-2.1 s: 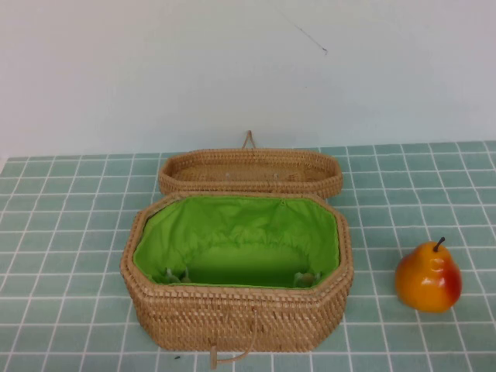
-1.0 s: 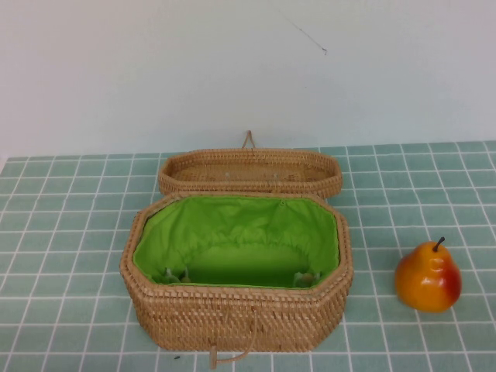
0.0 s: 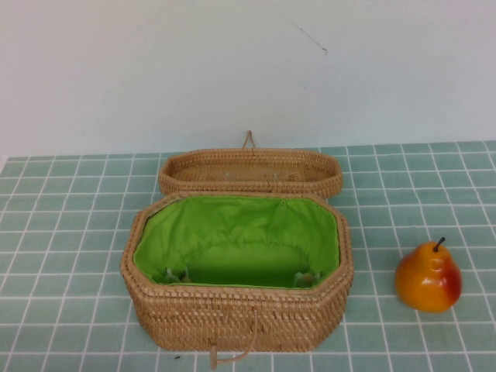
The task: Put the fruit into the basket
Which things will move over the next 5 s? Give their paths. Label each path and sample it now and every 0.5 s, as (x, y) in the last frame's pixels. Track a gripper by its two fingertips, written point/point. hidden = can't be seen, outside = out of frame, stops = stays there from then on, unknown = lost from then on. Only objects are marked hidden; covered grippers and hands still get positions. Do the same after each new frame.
orange-red pear: (428, 277) (428, 277) (428, 277) (428, 277) (415, 263) (412, 260) (412, 260) (412, 257) (415, 239) (309, 210) (262, 221)
robot's right gripper: outside outside (469, 207)/(494, 202) (443, 226)/(469, 221) (421, 264)/(442, 259) (429, 230)/(459, 223) (405, 203)/(434, 196) (414, 217)/(415, 216) (409, 195)/(410, 195) (315, 140)/(316, 139) (246, 185)/(246, 185)

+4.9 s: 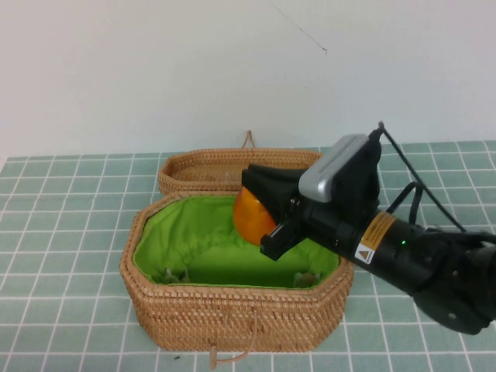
orange-red pear: (263, 214) (259, 249) (255, 262) (258, 266) stops
robot's right gripper: (248, 176)/(248, 175) (241, 214)/(247, 208) (230, 194)/(240, 183) (364, 139)/(364, 139) outside outside outside outside outside outside outside

